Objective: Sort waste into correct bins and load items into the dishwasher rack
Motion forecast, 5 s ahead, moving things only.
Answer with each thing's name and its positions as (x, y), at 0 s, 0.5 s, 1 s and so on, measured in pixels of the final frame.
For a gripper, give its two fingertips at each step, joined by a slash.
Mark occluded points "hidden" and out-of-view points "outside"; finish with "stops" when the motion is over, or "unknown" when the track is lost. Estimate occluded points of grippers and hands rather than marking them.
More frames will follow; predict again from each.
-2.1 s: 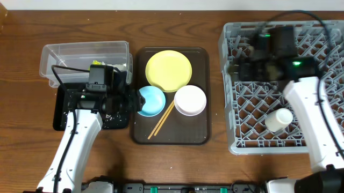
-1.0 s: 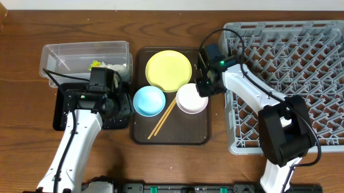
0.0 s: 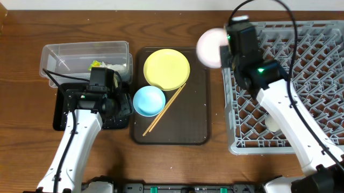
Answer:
pale pink bowl: (214, 48) (265, 29) (259, 35) hidden hidden hidden (242, 51) (242, 51) (242, 51) hidden hidden
yellow plate: (167, 69) (167, 69) (167, 69) (167, 69) (167, 69) (167, 69) (167, 69) (167, 70) (182, 54) (216, 31) (248, 39)
robot's right gripper: (237, 43)/(237, 43) (274, 29)/(274, 29) (267, 36)/(267, 36) (258, 40)/(258, 40) (241, 55)/(253, 50) (221, 44)/(237, 39) (184, 64)/(196, 61) (188, 72)/(190, 72) (200, 52)/(200, 52) (269, 14)/(269, 14) (325, 18)/(325, 18)

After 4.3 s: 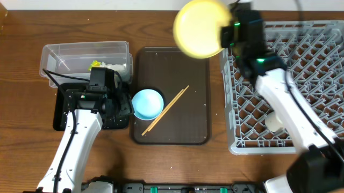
yellow plate: (203, 28) (235, 36) (267, 43) (282, 46) stops
light blue bowl: (147, 105) (147, 105) (147, 105) (147, 105) (147, 105) (147, 105) (147, 105) (153, 97) (187, 75) (255, 57) (291, 68)
wooden chopstick: (169, 108) (169, 108) (169, 108) (169, 108) (169, 108) (169, 108) (169, 108) (173, 110) (179, 114) (181, 115) (181, 115)
robot's left gripper: (114, 111)/(131, 106) (114, 111)/(131, 106) (114, 111)/(131, 106) (114, 111)/(131, 106) (114, 111)/(131, 106) (112, 112)/(129, 107) (92, 123)/(108, 112) stops
robot's right gripper: (234, 20)/(234, 20) (312, 14)/(312, 14) (320, 27)/(320, 27) (297, 34)/(297, 34) (284, 34)/(301, 31) (208, 57)/(221, 52) (163, 93)/(173, 88) (162, 95)/(162, 95) (202, 57)/(202, 57) (283, 49)/(283, 49) (299, 61)/(299, 61)

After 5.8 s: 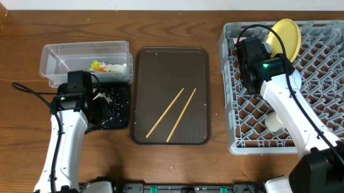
light blue bowl: (288, 80) (279, 84) (267, 89) (259, 93) hidden (256, 95) (256, 95) (256, 95) hidden (256, 96) (256, 96)
wooden chopstick: (181, 115) (181, 115) (181, 115) (181, 115) (181, 115) (181, 115) (184, 112) (195, 97) (217, 85) (239, 93) (235, 99)
robot's right gripper: (292, 70)/(292, 70) (280, 75)/(280, 75) (259, 81)/(265, 75) (246, 85)/(256, 78) (201, 83)/(213, 77) (176, 108)/(187, 106) (187, 116)/(189, 116) (191, 108)/(191, 108) (228, 87)/(228, 87) (240, 96)/(242, 96) (234, 89)/(241, 89)

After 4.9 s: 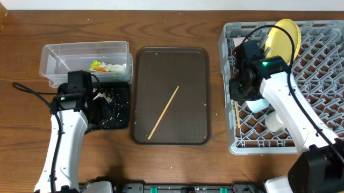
wooden chopstick: (163, 113) (163, 113) (163, 113) (167, 114) (181, 110) (201, 101) (221, 91) (239, 97) (237, 103) (235, 105) (235, 105)
wooden chopstick: (235, 97) (234, 104) stops
robot's left gripper: (92, 123)/(108, 112) (92, 123)/(108, 112) (92, 123)/(108, 112) (92, 123)/(108, 112) (92, 123)/(108, 112) (92, 123)/(108, 112) (92, 123)/(108, 112) (92, 123)/(108, 112) (92, 123)/(108, 112) (92, 123)/(108, 112) (106, 108)/(123, 101)
robot's right gripper: (238, 95)/(243, 95) (197, 81)/(206, 79) (158, 110)/(169, 106) (164, 112)/(174, 109) (178, 111)/(180, 111) (186, 110)/(186, 110) (216, 89)/(216, 89) (241, 95)/(241, 95) (236, 98)/(241, 98) (234, 90)/(243, 90) (232, 60)/(248, 63)

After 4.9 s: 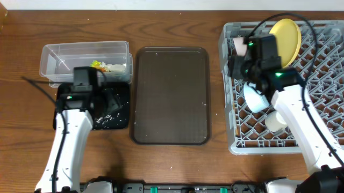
robot's left gripper: (101, 110)/(118, 102) (113, 123)/(131, 120) (102, 118)/(127, 116) (96, 123)/(124, 120) stops
robot's right gripper: (230, 62)/(245, 64) (241, 84)/(266, 90) (237, 88)/(266, 90) (242, 109)/(272, 110) (243, 114)/(273, 116) (253, 109)/(284, 112) (266, 107)/(299, 110) (262, 106)/(293, 109) (257, 109)/(288, 109) stops

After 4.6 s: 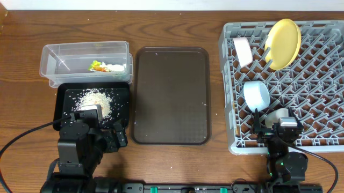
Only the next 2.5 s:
robot's left gripper: (96, 123)/(124, 120) (96, 124)/(124, 121) (94, 113)/(121, 110) (92, 111)/(118, 108) stops

